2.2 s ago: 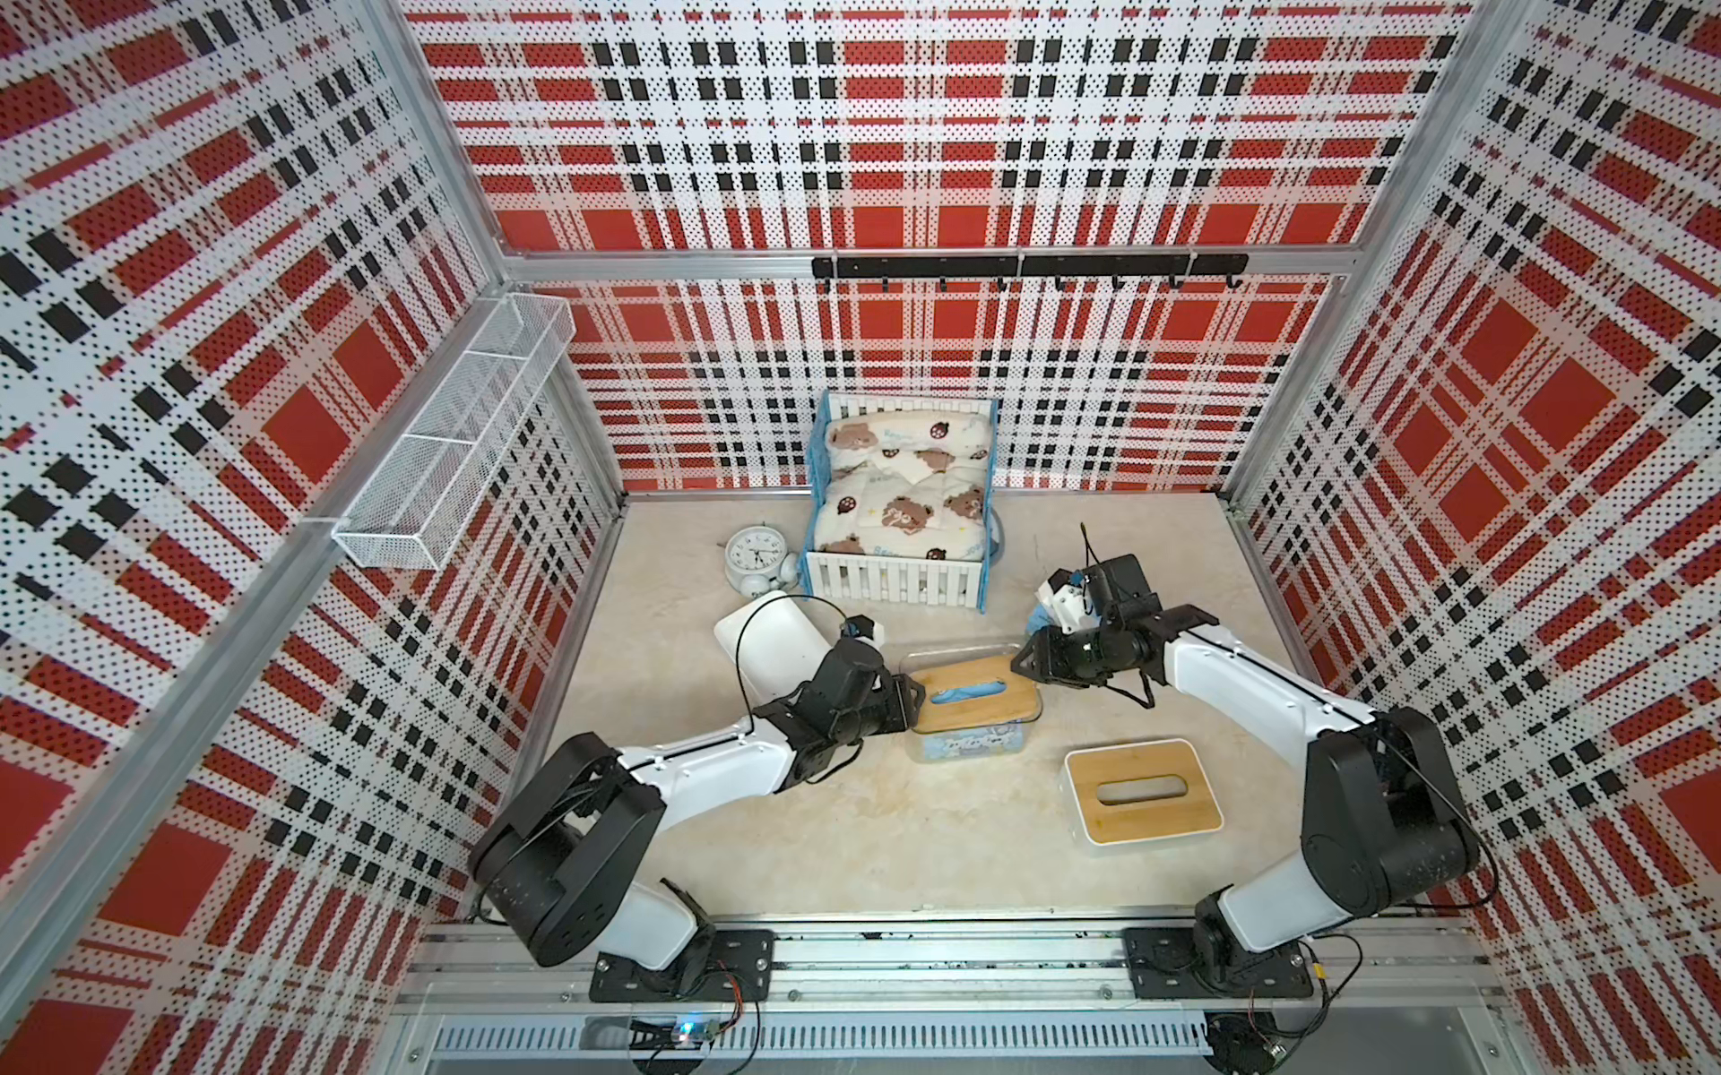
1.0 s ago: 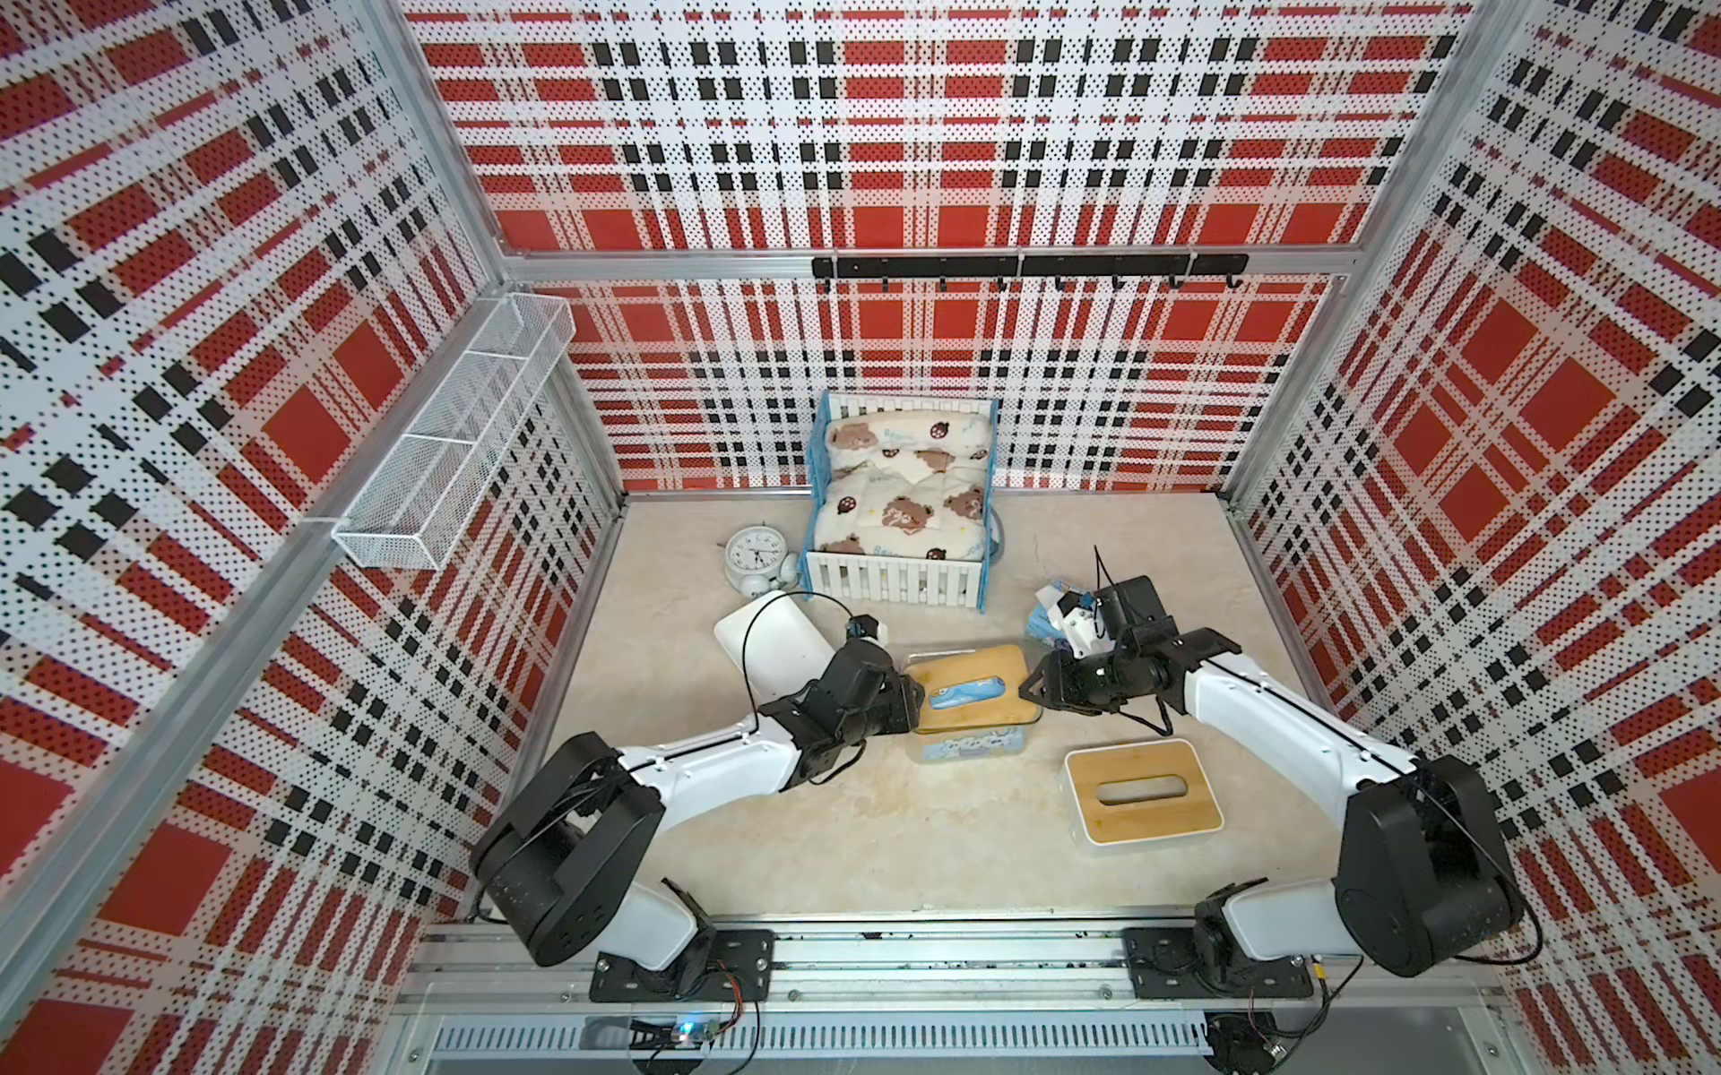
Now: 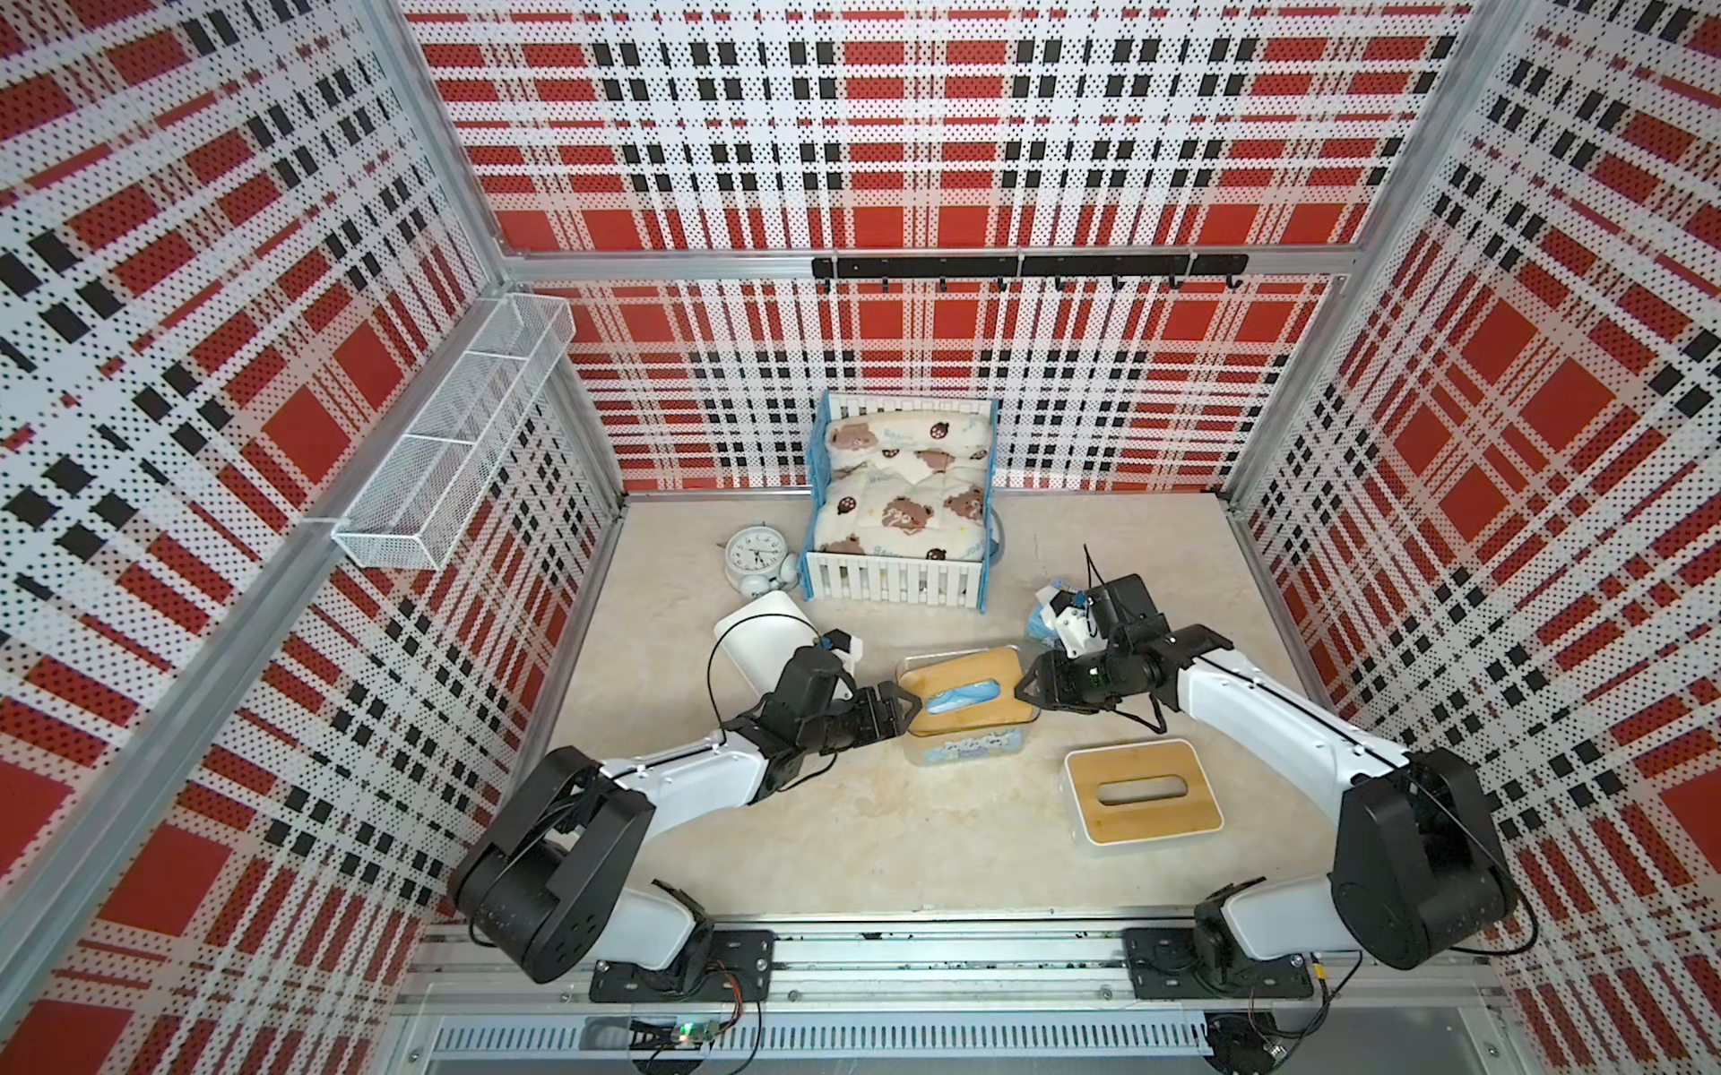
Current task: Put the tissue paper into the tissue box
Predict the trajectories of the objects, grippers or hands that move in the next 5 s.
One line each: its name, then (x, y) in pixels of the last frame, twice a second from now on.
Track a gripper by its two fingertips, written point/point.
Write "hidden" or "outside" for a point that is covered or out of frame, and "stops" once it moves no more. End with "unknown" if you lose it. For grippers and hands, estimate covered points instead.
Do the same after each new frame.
robot's left gripper: (879, 716)/(920, 704) (898, 719)/(927, 707) (898, 714)/(920, 703) (901, 706)/(916, 699) (904, 705)/(919, 698) (905, 702)/(919, 696) (905, 701)/(918, 696) (907, 701)/(920, 696) (894, 708)/(920, 700) (900, 656)/(939, 663) (963, 672)/(988, 693)
robot's right gripper: (1017, 693)/(1038, 696) (1016, 692)/(1037, 695) (1015, 691)/(1036, 693) (1016, 692)/(1038, 695) (1017, 693)/(1037, 697) (1014, 695)/(1039, 700) (1011, 677)/(1043, 681) (1016, 679)/(1039, 682) (1016, 677)/(1046, 680) (1025, 661)/(1056, 661) (1029, 659)/(1061, 658)

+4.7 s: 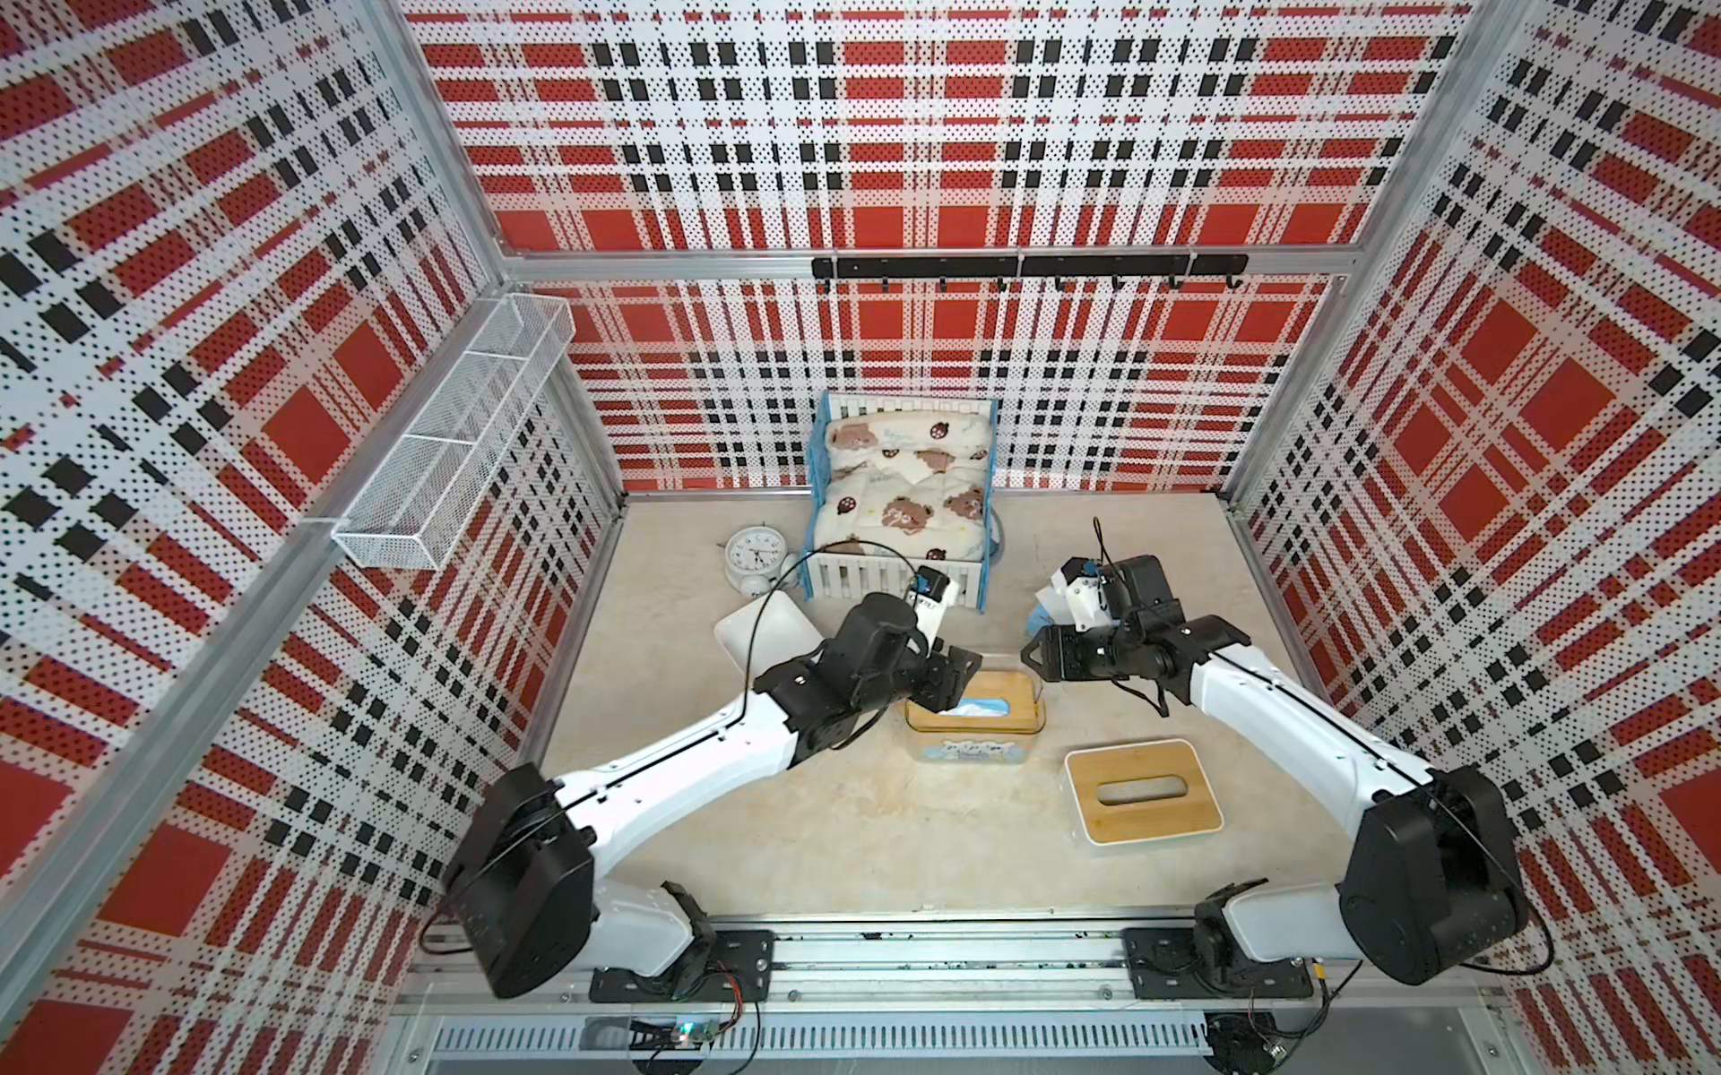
robot's left gripper: (938, 642)/(976, 659) (968, 688)/(984, 703) (963, 704)/(973, 714) (969, 709)/(971, 710) (973, 694)/(974, 695) (976, 691)/(979, 693) (967, 692)/(979, 704) (965, 694)/(975, 703) (967, 700)/(976, 709) (972, 702)/(973, 703) (970, 690)/(972, 691)
robot's right gripper: (1024, 655)/(1055, 655) (1034, 658)/(1065, 657) (1034, 661)/(1066, 659) (1032, 663)/(1063, 662) (1026, 690)/(1047, 691) (1040, 689)/(1046, 689) (1034, 679)/(1039, 679) stops

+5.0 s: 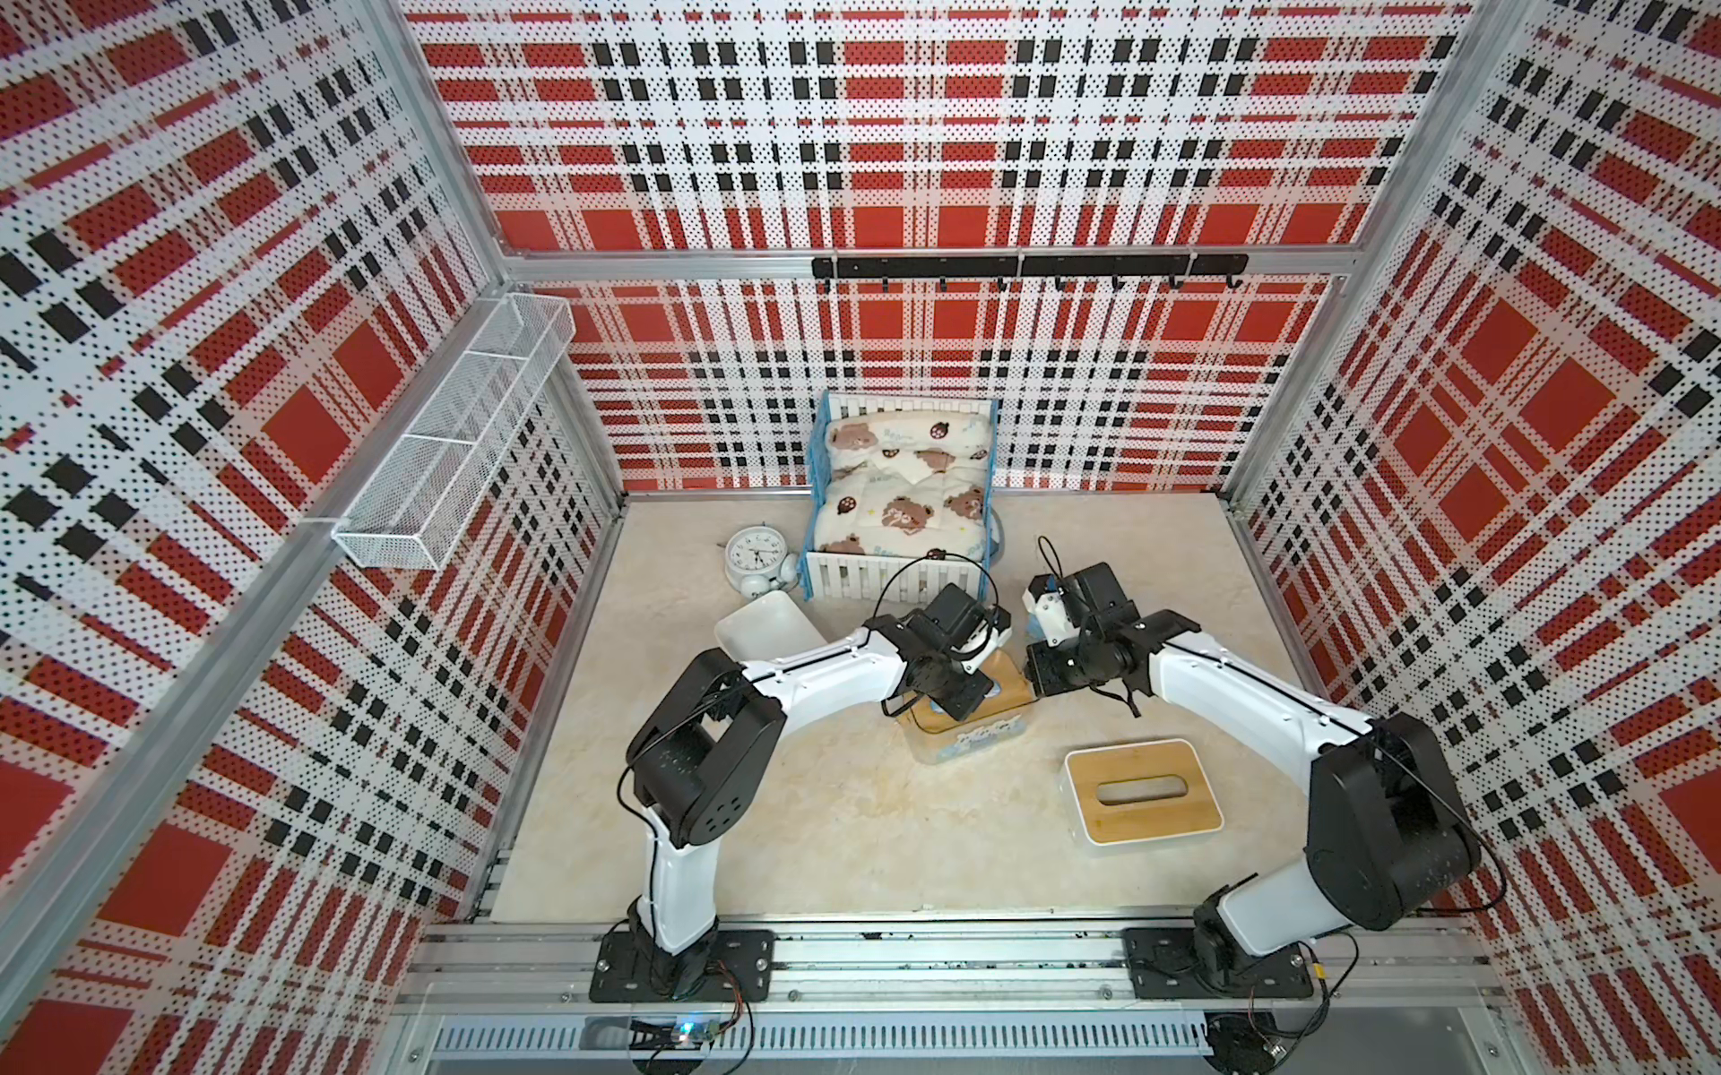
robot's left gripper: (970, 690)/(972, 691) (967, 689)/(968, 690) (968, 668)/(970, 669) (943, 648)/(971, 673) (899, 619)/(933, 634) (893, 630)/(928, 641) (910, 679)/(943, 688) (931, 697)/(979, 711) (939, 685)/(990, 701) (938, 682)/(986, 702) (939, 681)/(974, 697)
robot's right gripper: (1025, 674)/(1030, 673) (1027, 674)/(1032, 673) (1023, 676)/(1034, 673) (1014, 672)/(1038, 667) (1024, 675)/(1037, 672) (999, 648)/(1008, 644) (994, 632)/(1018, 625) (1014, 693)/(1047, 695) (1001, 688)/(1030, 692) stops

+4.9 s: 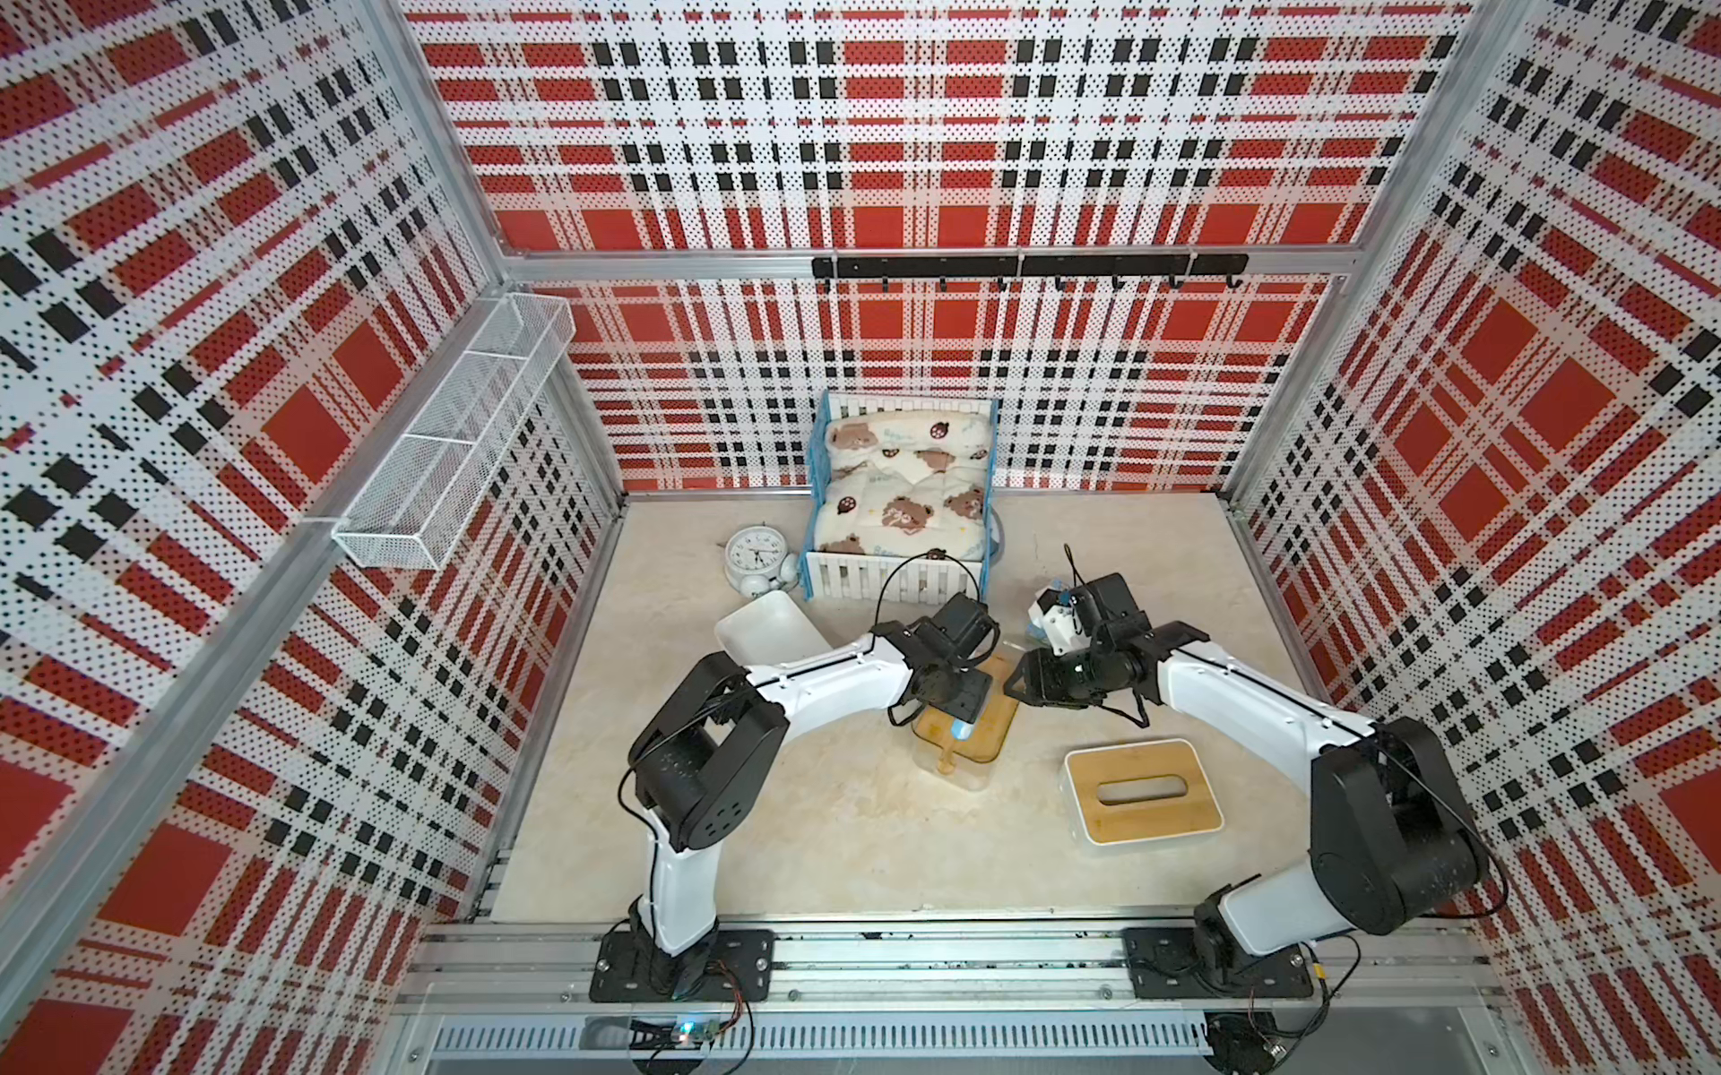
clear plastic tissue box: (971, 709) (964, 702) (965, 706) (970, 709) (965, 708) (957, 707) (960, 706) (962, 705) (975, 711) (996, 722) (1008, 728)
slotted wooden lid: (971, 707) (961, 697) (962, 703) (970, 706) (965, 706) (957, 704) (960, 704) (962, 704) (974, 711) (994, 722) (1006, 728)
blue tissue paper pack: (968, 720) (961, 711) (962, 716) (967, 720) (962, 719) (955, 718) (957, 718) (959, 718) (972, 723) (991, 731) (1003, 736)
robot's left gripper: (939, 682)/(977, 699) (935, 677)/(966, 687) (936, 680)/(979, 694) (932, 686)/(979, 707) (930, 681)/(964, 694) (927, 678)/(969, 689) (925, 681)/(974, 701) (923, 679)/(970, 704) (927, 671)/(961, 681) (913, 656)/(971, 678) (935, 649)/(973, 674)

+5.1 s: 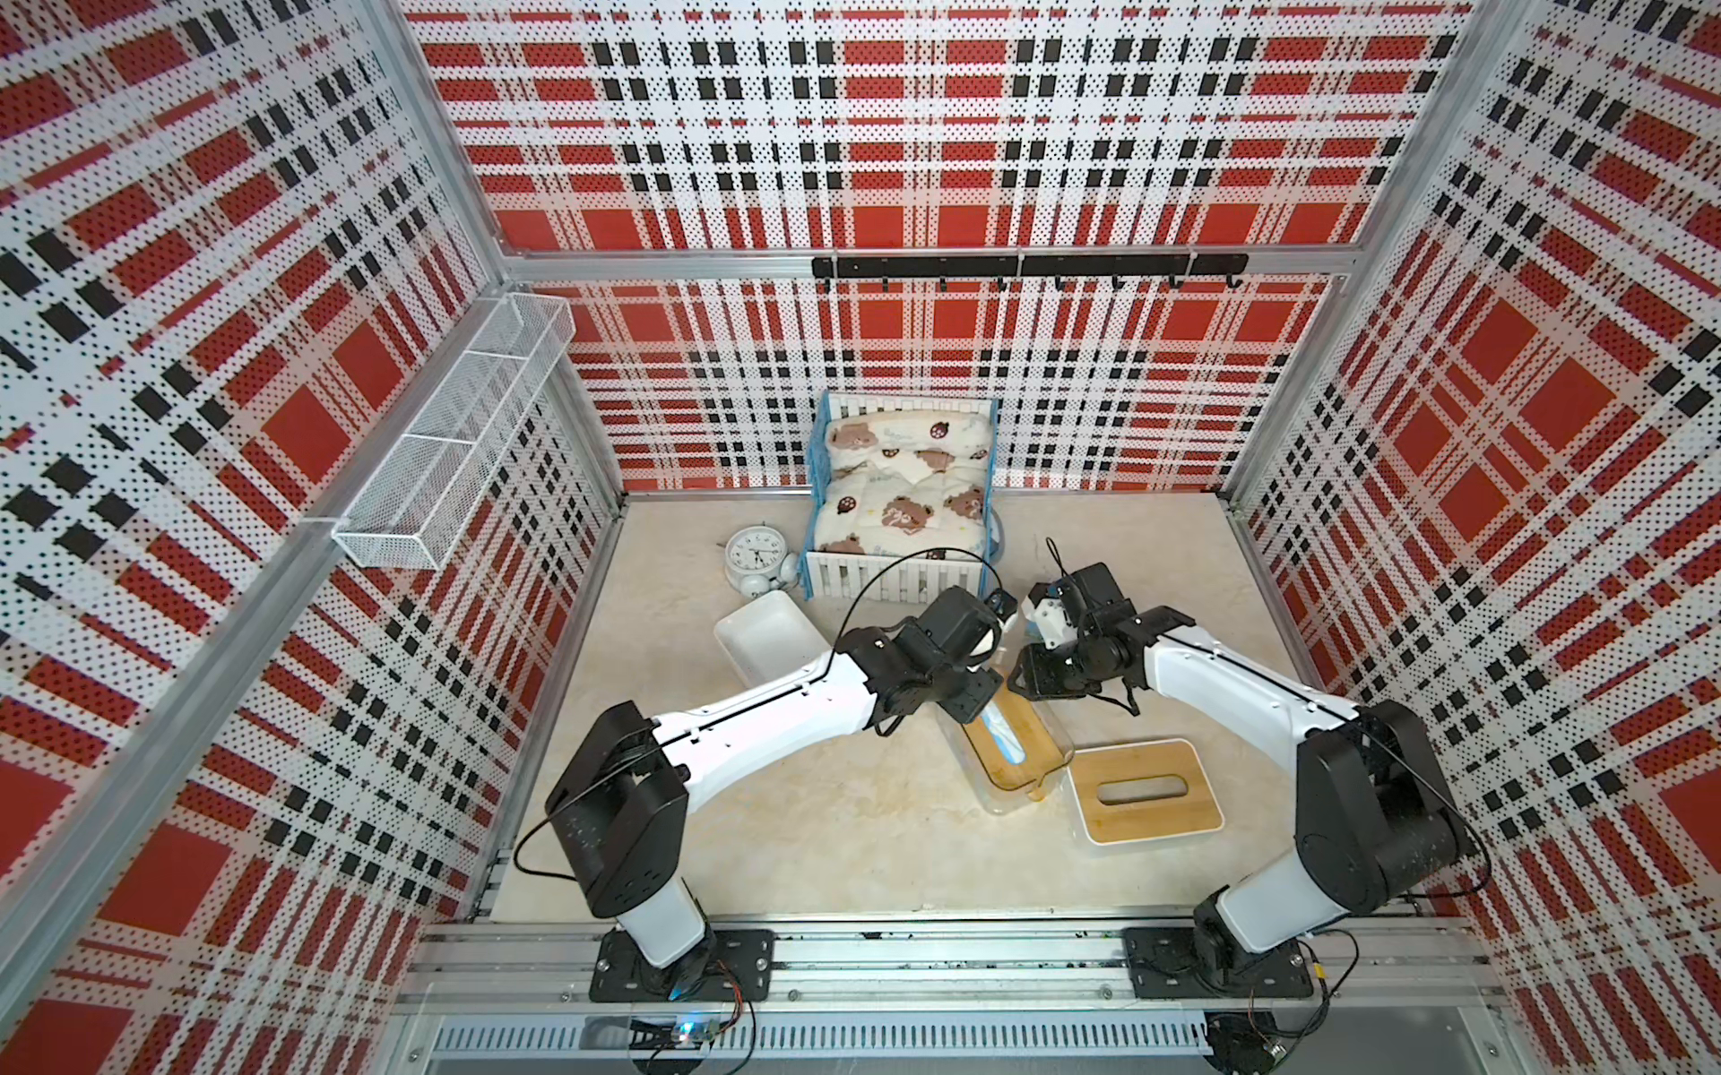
robot's left gripper: (956, 657)/(988, 685) (983, 706)/(1005, 731) (988, 715)/(1007, 741) (993, 725)/(1000, 735) (995, 725)/(996, 727) (991, 724)/(992, 726) (986, 723)/(987, 724) (984, 719)/(986, 720) (985, 710)/(987, 712) stops
robot's right gripper: (1010, 684)/(1032, 684) (1044, 659)/(1066, 661) (1048, 667)/(1070, 670) (1047, 670)/(1069, 672) (1045, 684)/(1065, 686) (1033, 697)/(1053, 699) (1030, 694)/(1048, 695) (1027, 711)/(1041, 712) stops

